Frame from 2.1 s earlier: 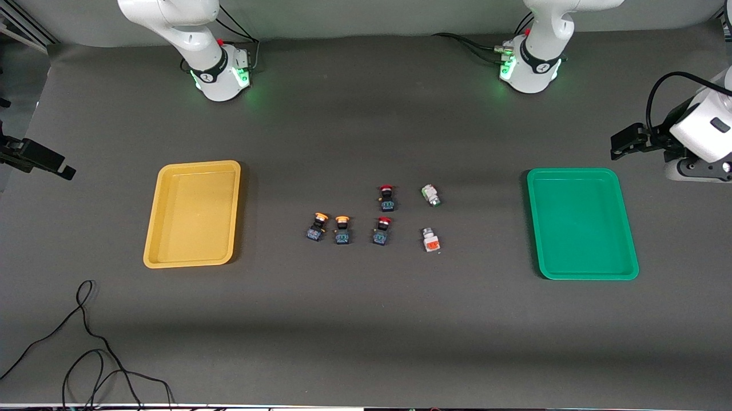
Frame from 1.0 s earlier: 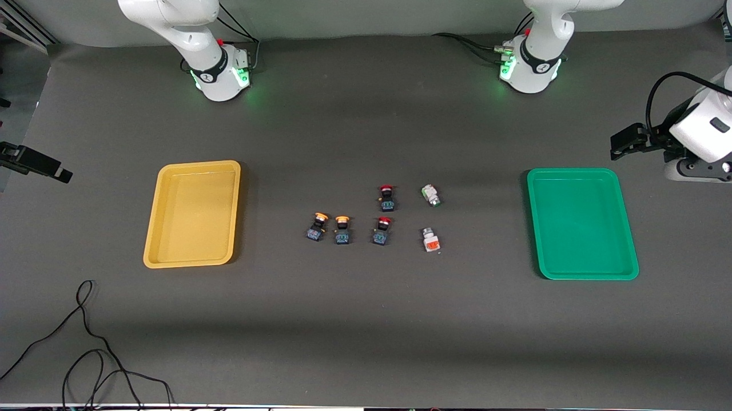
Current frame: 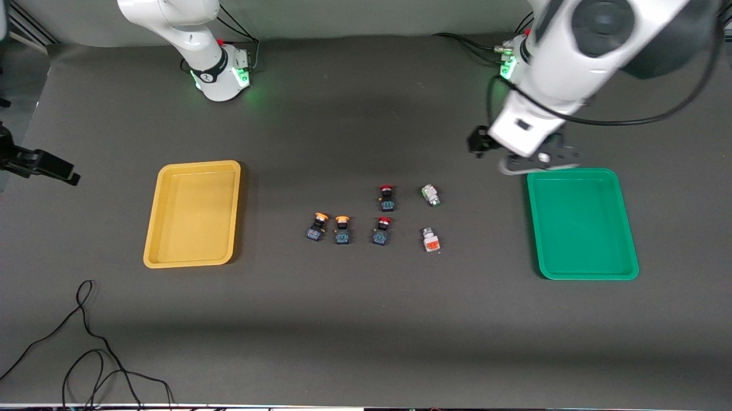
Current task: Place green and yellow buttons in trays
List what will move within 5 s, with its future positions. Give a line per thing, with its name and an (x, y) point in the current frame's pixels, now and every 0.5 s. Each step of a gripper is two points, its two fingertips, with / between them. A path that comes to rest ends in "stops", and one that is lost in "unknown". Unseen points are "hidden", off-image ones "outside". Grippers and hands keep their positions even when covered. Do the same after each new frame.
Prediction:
white button with green cap: (430, 194) (430, 194) (430, 194) hidden hidden hidden hidden hidden hidden (626, 182) (601, 199)
black button with yellow cap: (317, 226) (317, 226) (317, 226) (317, 226) (317, 226) (317, 226) (317, 226) (317, 226) (318, 227) (310, 226) (260, 218)
robot's left gripper: (478, 154)/(521, 149) (432, 144)/(472, 137) (426, 172)/(461, 165) (419, 196)/(449, 188) (415, 197)/(442, 189) (422, 197)/(437, 192) (425, 198)/(435, 194) (449, 176)/(462, 173) (516, 168)/(531, 166) (637, 176)/(652, 175) (605, 208)/(618, 208)
robot's right gripper: (33, 174)/(77, 181) (75, 180)/(118, 182) (128, 186)/(169, 187) (161, 197)/(200, 198) (214, 213)/(251, 217) (262, 229)/(294, 236) (284, 232)/(313, 242) (294, 232)/(321, 245) (302, 230)/(329, 241) (308, 227)/(329, 236) (305, 228)/(319, 233)

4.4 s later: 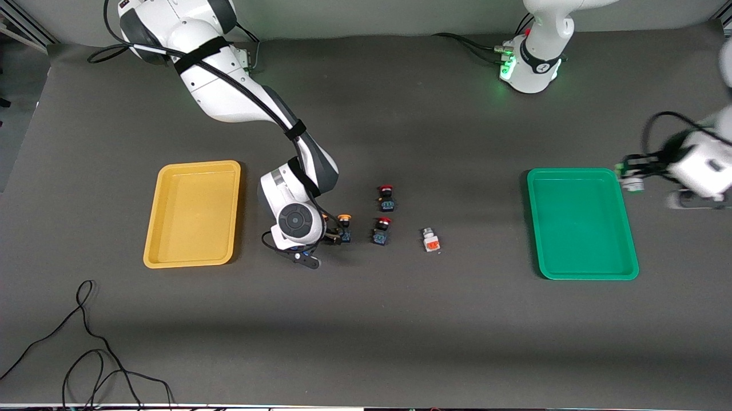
white button with green cap: (630, 179) (605, 196) (580, 212) (561, 225) stops
black button with yellow cap: (319, 227) (269, 220) (218, 212) (182, 207) (189, 210) (197, 215) (202, 218) (202, 218) hidden (202, 218) (202, 218)
robot's left gripper: (624, 174)/(639, 174) (616, 203)/(629, 204) (571, 220)/(582, 220) (558, 225)/(569, 225) (571, 219)/(604, 221) (613, 198)/(655, 201) (513, 202)/(555, 200) (447, 211)/(484, 203) (426, 235)/(457, 225) (418, 242)/(447, 233) (422, 244)/(444, 238)
robot's right gripper: (306, 227)/(330, 237) (309, 228)/(322, 234) (247, 225)/(262, 227) (168, 210)/(184, 209) (184, 216)/(198, 215) (195, 221)/(211, 221) (191, 219)/(219, 218) (187, 211)/(218, 213) (237, 213)/(268, 217) (284, 224)/(314, 231) (314, 230)/(343, 238)

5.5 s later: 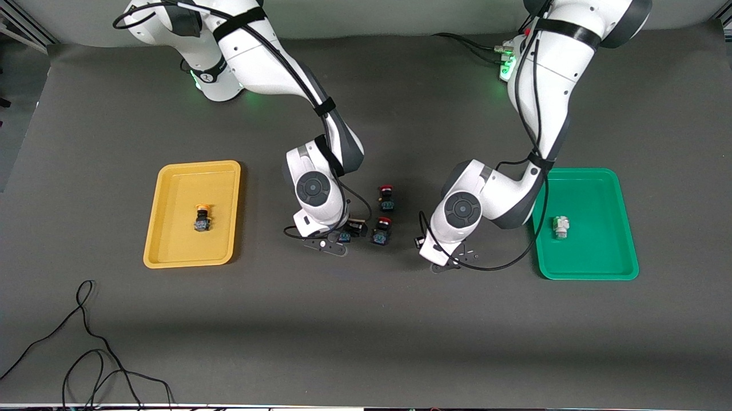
white button with orange base: hidden hidden (527, 205) (628, 196) (619, 207) (596, 217) stops
black button with yellow cap: (343, 228) (344, 232) (322, 227) (234, 204) (167, 204) (158, 211) (169, 217) (179, 221) stops
robot's left gripper: (429, 245)/(441, 241) (452, 234)/(467, 230) (516, 209)/(532, 206) (620, 199)/(637, 198) (611, 210)/(626, 209) (589, 220)/(602, 220) (590, 222)/(620, 221) (642, 207)/(682, 207) (653, 172)/(701, 175) (626, 161)/(676, 166) (612, 159)/(661, 164)
robot's right gripper: (331, 226)/(358, 234) (339, 233)/(352, 236) (318, 230)/(332, 235) (230, 206)/(246, 207) (162, 207)/(177, 205) (153, 215)/(167, 213) (167, 223)/(181, 220) (173, 226)/(186, 223) (167, 227)/(190, 221) (157, 228)/(184, 221) (126, 215)/(155, 205)

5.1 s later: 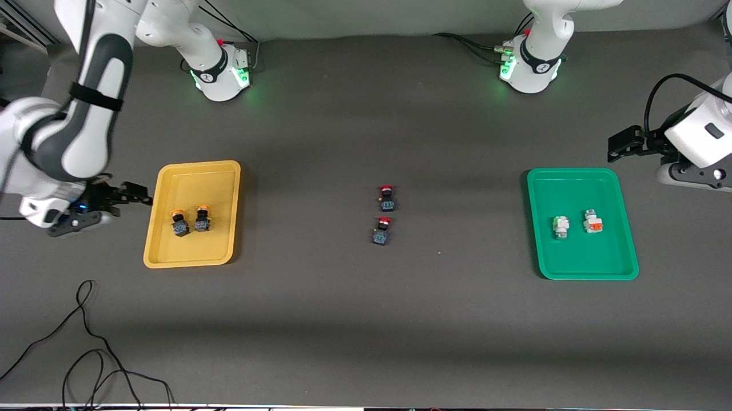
robot's right gripper: (120, 213)/(150, 203) (71, 190)/(106, 179) (40, 166)/(85, 163) (58, 171)/(101, 169) (55, 170)/(98, 169) (56, 171)/(100, 169) (56, 178)/(97, 177) (51, 185)/(91, 183) (45, 185)/(84, 183) (58, 182)/(98, 181) (60, 177)/(100, 178)

